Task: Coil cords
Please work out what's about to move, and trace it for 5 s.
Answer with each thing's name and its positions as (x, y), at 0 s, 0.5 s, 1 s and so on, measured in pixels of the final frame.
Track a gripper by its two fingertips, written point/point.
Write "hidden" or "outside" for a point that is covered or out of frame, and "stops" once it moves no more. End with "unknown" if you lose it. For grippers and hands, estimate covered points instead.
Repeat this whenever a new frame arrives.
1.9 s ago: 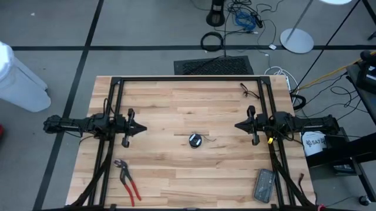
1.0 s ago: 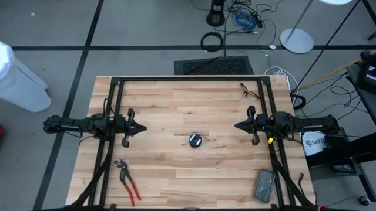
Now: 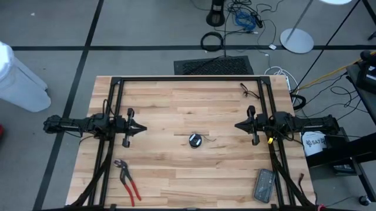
robot's left gripper: (147, 129)/(147, 130) (147, 127)/(147, 128) (136, 114)/(136, 115) (155, 118)/(155, 120) (169, 127)/(168, 128) (171, 128)/(171, 129) (172, 125)/(172, 127) (177, 127)/(177, 128) (184, 139)/(184, 141) (189, 146)/(188, 150) (188, 136)/(187, 142)
robot's right gripper: (234, 126)/(234, 126) (234, 126)/(234, 126) (234, 126)/(234, 126) (234, 125)/(234, 125) (235, 125)/(235, 125) (246, 111)/(246, 111) (236, 120)/(236, 120) (226, 132)/(226, 132) (218, 141)/(218, 141) (216, 143)/(216, 143) (216, 143)/(216, 143)

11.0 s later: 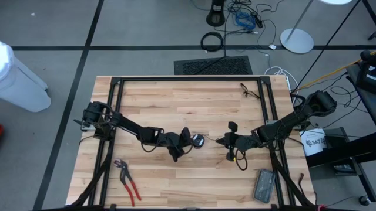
black wire spool: (198, 141) (198, 141) (198, 141) (198, 141) (200, 141) (203, 140) (205, 140) (207, 139) (211, 141) (215, 144) (209, 143)
robot's left gripper: (193, 141)/(190, 144) (194, 139)/(190, 141) (195, 140)/(192, 143) (195, 140)/(192, 143) (195, 140)/(192, 143) (204, 146)/(203, 146) (206, 142)/(206, 142) (205, 141)/(205, 141) (211, 142)/(211, 142) (215, 146)/(215, 146) (204, 142)/(204, 142)
robot's right gripper: (216, 142)/(216, 142) (216, 141)/(216, 141) (216, 141)/(216, 141) (216, 141)/(216, 141) (216, 141)/(216, 141) (216, 141)/(216, 141) (216, 142)/(216, 142) (210, 141)/(210, 141) (214, 138)/(214, 138) (225, 139)/(225, 139) (224, 145)/(224, 145)

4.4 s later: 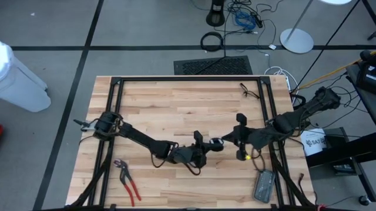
black wire spool: (216, 145) (210, 141) (204, 151) (200, 163) (200, 169) (200, 167) (201, 165) (201, 169) (201, 170) (199, 169) (200, 165)
robot's left gripper: (215, 146)/(215, 146) (206, 141)/(206, 141) (200, 150)/(200, 150) (192, 157)/(192, 157) (194, 167)/(194, 167) (195, 166)/(195, 166) (197, 161)/(197, 161) (200, 164)/(200, 164) stops
robot's right gripper: (223, 138)/(223, 138) (225, 144)/(225, 144) (217, 147)/(217, 147) (218, 148)/(218, 148) (216, 162)/(216, 160) (214, 165)/(213, 158) (212, 160)/(211, 154) (209, 166)/(207, 160) (206, 166)/(205, 159) (204, 166)/(203, 159) (203, 162)/(203, 162)

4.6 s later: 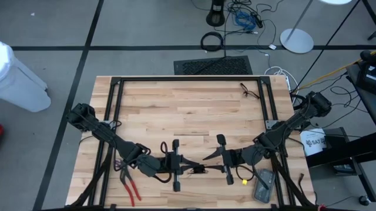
black wire spool: (198, 169) (200, 165) (202, 160) (204, 156) (205, 155) (205, 154) (205, 147) (203, 143) (203, 145) (205, 148) (212, 151)
robot's left gripper: (200, 164)/(200, 164) (200, 164)/(200, 164) (196, 156)/(197, 164) (192, 159)/(194, 168) (194, 152)/(197, 161) (196, 159)/(197, 159) (198, 162)/(198, 162) (208, 165)/(208, 166) (208, 164)/(208, 164) (207, 163)/(207, 163) (202, 161)/(202, 161)
robot's right gripper: (203, 165)/(202, 159) (203, 162)/(203, 162) (204, 157)/(204, 157) (210, 152)/(210, 152) (211, 152)/(211, 152) (211, 152)/(211, 152) (211, 143)/(211, 143) (209, 141)/(209, 141) (210, 140)/(210, 140) (211, 145)/(211, 145) (219, 149)/(219, 149)

